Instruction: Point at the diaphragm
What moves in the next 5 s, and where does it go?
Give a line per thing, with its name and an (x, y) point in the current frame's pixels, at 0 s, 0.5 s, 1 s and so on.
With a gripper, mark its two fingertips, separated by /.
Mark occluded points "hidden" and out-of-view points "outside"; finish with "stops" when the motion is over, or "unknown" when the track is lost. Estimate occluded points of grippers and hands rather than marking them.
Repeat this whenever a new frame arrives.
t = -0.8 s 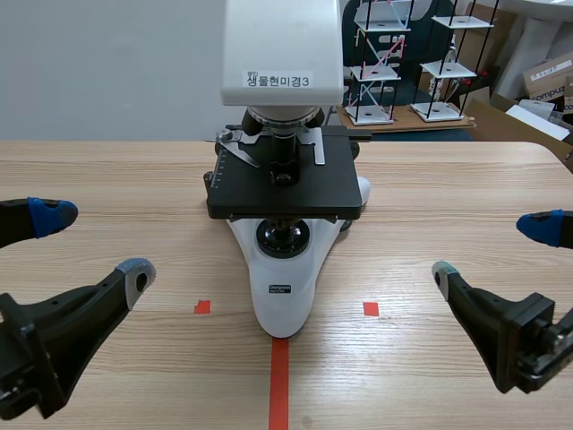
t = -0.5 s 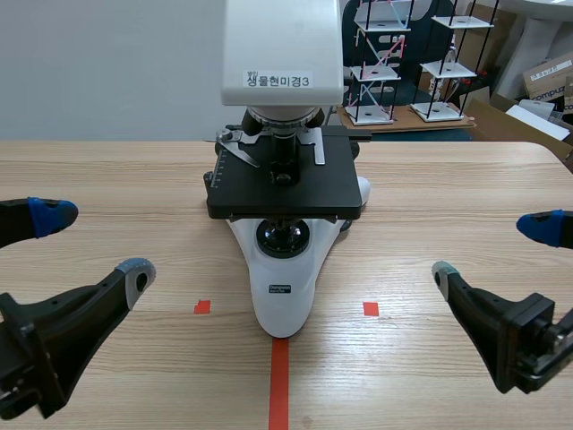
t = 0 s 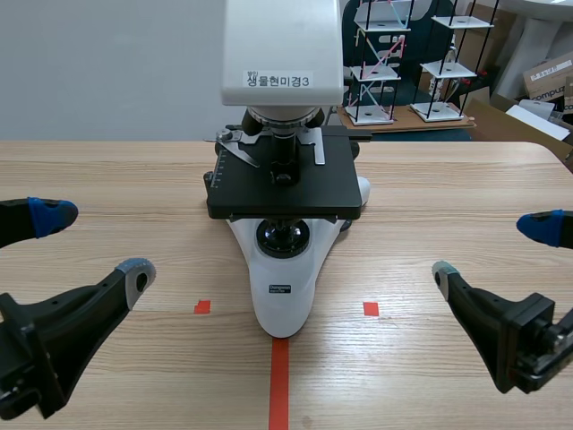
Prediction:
left gripper: (146, 265)/(73, 214) (146, 265)/(73, 214) (122, 279)/(80, 249) (99, 293)/(86, 283) (129, 356)/(121, 350) (215, 311)/(207, 307) (239, 287)/(232, 283) (236, 283)/(229, 280) stops

